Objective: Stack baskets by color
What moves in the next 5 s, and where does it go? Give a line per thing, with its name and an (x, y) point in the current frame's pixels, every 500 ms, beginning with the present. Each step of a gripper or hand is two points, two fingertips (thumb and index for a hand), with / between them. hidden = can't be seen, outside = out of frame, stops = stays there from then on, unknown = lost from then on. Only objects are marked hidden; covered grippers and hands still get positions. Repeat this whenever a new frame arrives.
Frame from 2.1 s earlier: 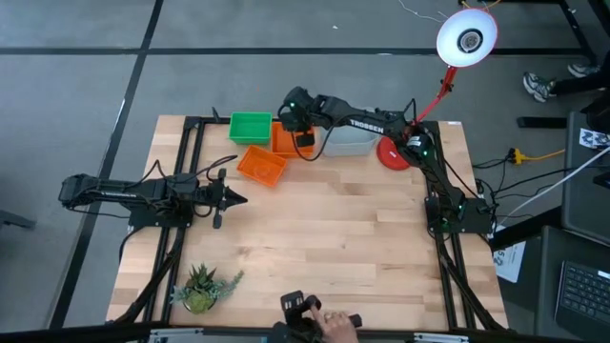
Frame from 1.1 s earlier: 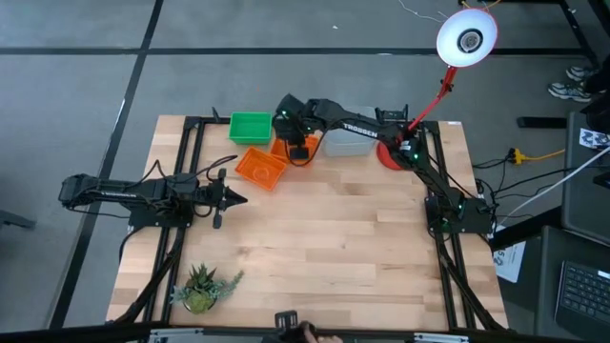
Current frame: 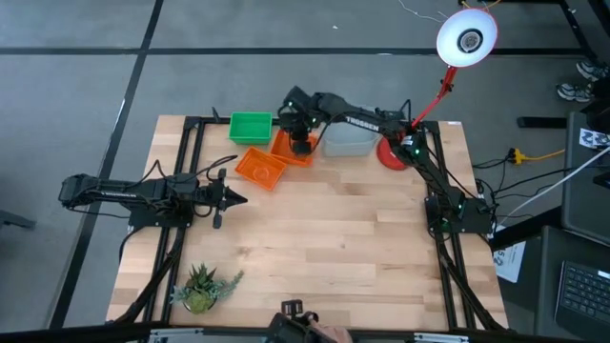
orange basket: (294, 147) (295, 146) (296, 144) (297, 141) (297, 139) (297, 135) (296, 133) stops
human hand: (314, 336)/(311, 320) (321, 331)/(317, 313) (325, 330)/(320, 313) (323, 336)/(317, 325) (320, 341)/(314, 337) (318, 338)/(313, 326) (316, 336)/(311, 321) outside outside outside outside
robot's right gripper: (290, 138)/(290, 133) (298, 146)/(297, 141) (301, 137)/(301, 132) (299, 129)/(299, 124) (298, 161)/(297, 157) (295, 154)/(294, 149) (290, 148)/(290, 143) (290, 148)/(290, 144) (278, 156)/(279, 151) (271, 155)/(272, 151) (263, 158)/(265, 152)

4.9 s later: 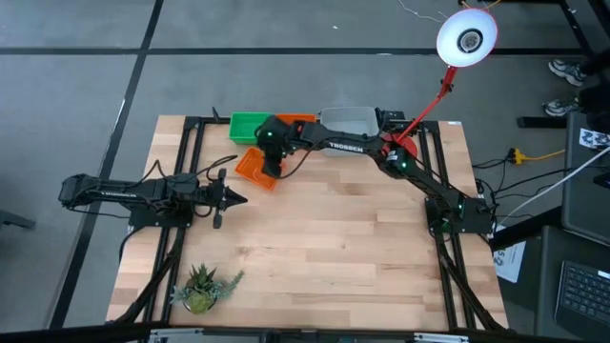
orange basket: (260, 168) (259, 168) (260, 167) (273, 148) (289, 124) (293, 120) (294, 122) (295, 123) stops
human hand: outside outside outside outside (323, 320)/(315, 303) (324, 317)/(317, 299) (326, 314)/(318, 294) stops
robot's right gripper: (263, 158)/(265, 153) (264, 158)/(269, 148) (268, 161)/(272, 152) (270, 163)/(270, 162) (289, 107)/(289, 107) (298, 101)/(298, 101) (298, 110)/(298, 110) (298, 110)/(298, 110) (299, 115)/(299, 110) (293, 113)/(293, 105) (293, 108)/(294, 102)

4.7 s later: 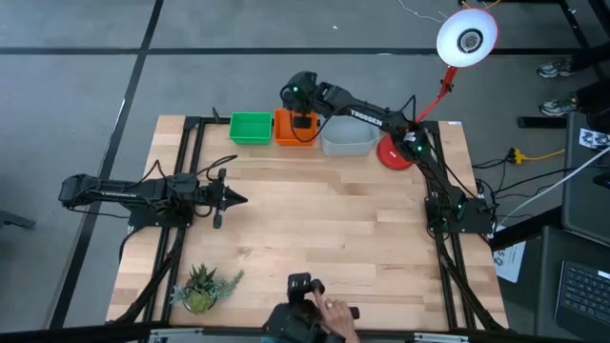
robot's right gripper: (296, 102)/(297, 96) (294, 107)/(295, 101) (294, 115)/(295, 109) (330, 175)/(331, 170) (346, 215)/(345, 210) (374, 213)/(373, 208) (384, 210)/(382, 203) stops

